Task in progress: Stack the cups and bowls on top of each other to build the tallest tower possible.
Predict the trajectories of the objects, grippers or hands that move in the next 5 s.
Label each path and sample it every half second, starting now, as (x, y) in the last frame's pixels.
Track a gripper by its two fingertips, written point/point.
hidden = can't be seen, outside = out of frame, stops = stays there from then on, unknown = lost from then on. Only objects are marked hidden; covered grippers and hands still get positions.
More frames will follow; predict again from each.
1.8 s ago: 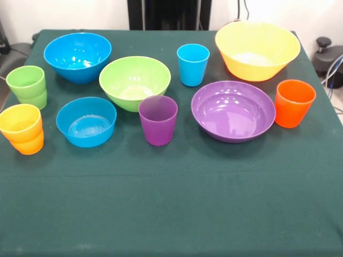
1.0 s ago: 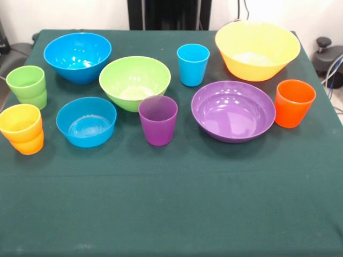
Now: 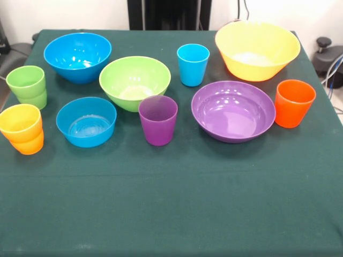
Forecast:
large yellow bowl: (257, 50) (257, 50) (259, 48) (264, 46) (265, 51) stops
robot gripper: outside outside (221, 38)/(246, 40) (223, 67)/(247, 66) (223, 63)/(247, 62) (225, 56)/(250, 56) (227, 54)/(252, 54) (229, 52)/(255, 52) (234, 52)/(259, 52) stops

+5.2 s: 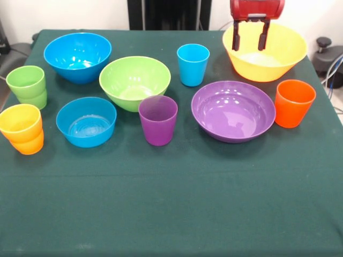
robot gripper: (235, 50)/(261, 50) (234, 47)/(260, 47) (229, 44)/(255, 44) (227, 44)/(253, 44) (226, 46)/(252, 46) (224, 51)/(248, 51) (219, 53)/(241, 54) (216, 55)/(239, 56) (222, 59)/(244, 59) (226, 59)/(249, 58) (225, 58)/(247, 58)

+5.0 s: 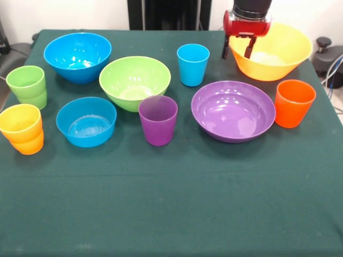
large yellow bowl: (270, 50) (270, 50) (270, 50) (271, 52) (272, 54) (272, 54) (274, 56) (278, 59) (280, 62) stops
robot gripper: (225, 58)/(247, 58) (222, 58)/(245, 57) (222, 57)/(245, 57) (225, 57)/(243, 57) (229, 57)/(240, 57) (230, 57)/(240, 57) (231, 57)/(241, 57) (235, 58)/(245, 57) (238, 58)/(247, 57) (240, 58)/(251, 57) (244, 54)/(254, 53)

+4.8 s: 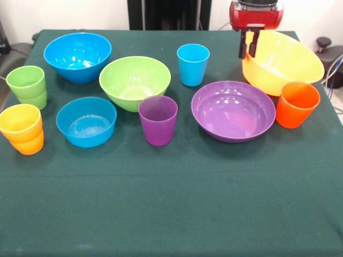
large yellow bowl: (281, 63) (281, 62) (281, 58) (279, 50) (281, 45) (284, 41) (284, 39) (282, 36) (278, 36) (268, 38) (265, 40)
robot gripper: (242, 58)/(252, 57) (247, 49)/(257, 48) (252, 39)/(261, 38) (253, 28)/(262, 27) (253, 22)/(262, 20) (256, 18)/(265, 16) (256, 14)/(265, 12) (254, 11)/(264, 9) (247, 10)/(257, 9) (232, 12)/(243, 10) (229, 13)/(239, 11)

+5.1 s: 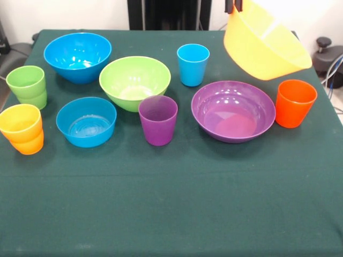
large yellow bowl: (265, 40) (266, 40) (253, 31) (226, 21) (224, 18) (232, 15) (232, 15) (232, 14) (227, 12) (227, 7) (271, 1)
robot gripper: (228, 13)/(238, 11) (228, 13)/(238, 11) (213, 3)/(222, 2) outside outside outside outside outside outside outside outside

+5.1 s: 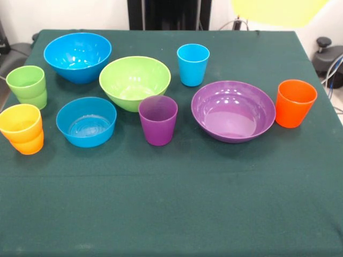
large yellow bowl: (280, 0) hidden hidden hidden (313, 0) (311, 0) (307, 0) (290, 17) (285, 26) (280, 38) (274, 50)
robot gripper: outside outside outside outside outside outside (267, 0)/(270, 0) (249, 22)/(252, 13) (246, 34)/(249, 24) (248, 42)/(252, 33) (250, 49)/(254, 41)

